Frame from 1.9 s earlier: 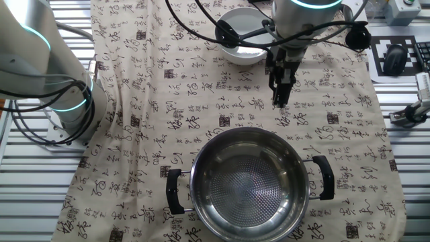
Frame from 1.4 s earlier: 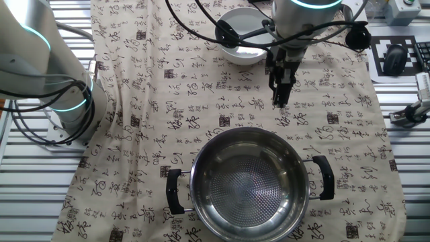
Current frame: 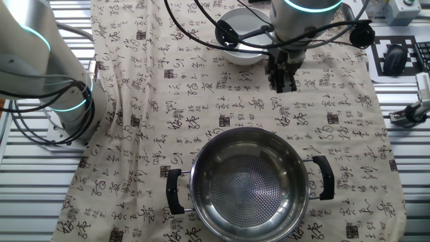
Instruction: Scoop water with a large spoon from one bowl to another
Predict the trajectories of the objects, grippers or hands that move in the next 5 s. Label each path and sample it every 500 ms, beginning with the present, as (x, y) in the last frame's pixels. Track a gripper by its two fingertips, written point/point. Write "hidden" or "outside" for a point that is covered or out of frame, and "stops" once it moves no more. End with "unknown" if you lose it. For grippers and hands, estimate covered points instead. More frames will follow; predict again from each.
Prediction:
gripper: (273, 87)/(273, 90) (273, 88)/(273, 88) (273, 88)/(273, 88) (273, 88)/(273, 88) (273, 87)/(273, 87) (283, 87)/(283, 87) (290, 85)/(290, 85) (290, 86)/(290, 86) (289, 86)/(289, 86) (290, 72)/(290, 72) (284, 55)/(284, 55)

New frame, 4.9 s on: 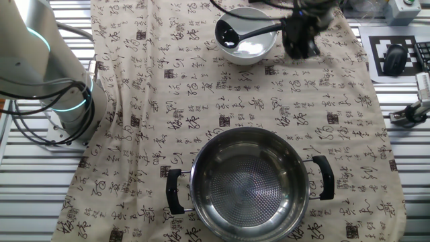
gripper: (286, 59)/(286, 59) (283, 53)/(283, 53) (283, 53)/(283, 53) (277, 42)/(277, 43) (275, 27)/(278, 33) (274, 27)/(277, 32) (275, 20)/(279, 29) stops

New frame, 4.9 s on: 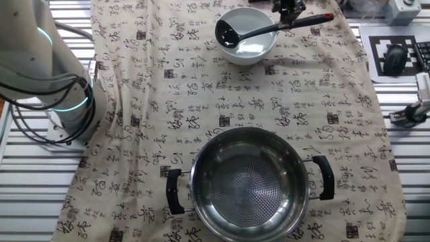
gripper: (275, 16)/(279, 25) (275, 17)/(278, 25) (277, 20)/(277, 20) (277, 8)/(282, 19) (277, 8)/(283, 19) (276, 6)/(283, 20) outside/(282, 16) outside/(289, 12) (284, 4)/(292, 20) (283, 6)/(292, 22) (284, 8)/(293, 24)

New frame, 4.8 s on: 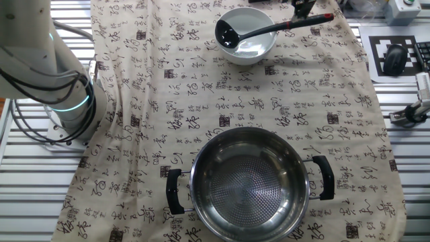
gripper: (283, 6)/(292, 22) (285, 11)/(293, 27) (289, 15)/(297, 31) (293, 15)/(301, 30) (294, 15)/(303, 31) (295, 18)/(302, 31) (298, 21)/(301, 26) (299, 19)/(302, 24) (300, 17)/(303, 22) (300, 15)/(303, 21) (300, 12)/(303, 18)

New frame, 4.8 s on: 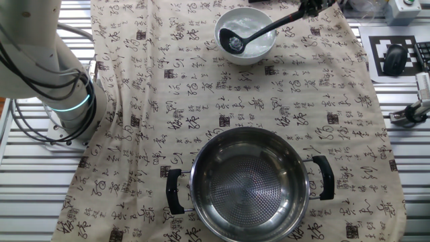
black ladle with red-tipped handle: (271, 26) (271, 24) (270, 22) (270, 21) (269, 18) (268, 17) stops
gripper: (300, 13)/(303, 18) (300, 10)/(303, 16) (301, 5)/(304, 11) (303, 2)/(306, 8) outside/(306, 3) outside outside stops

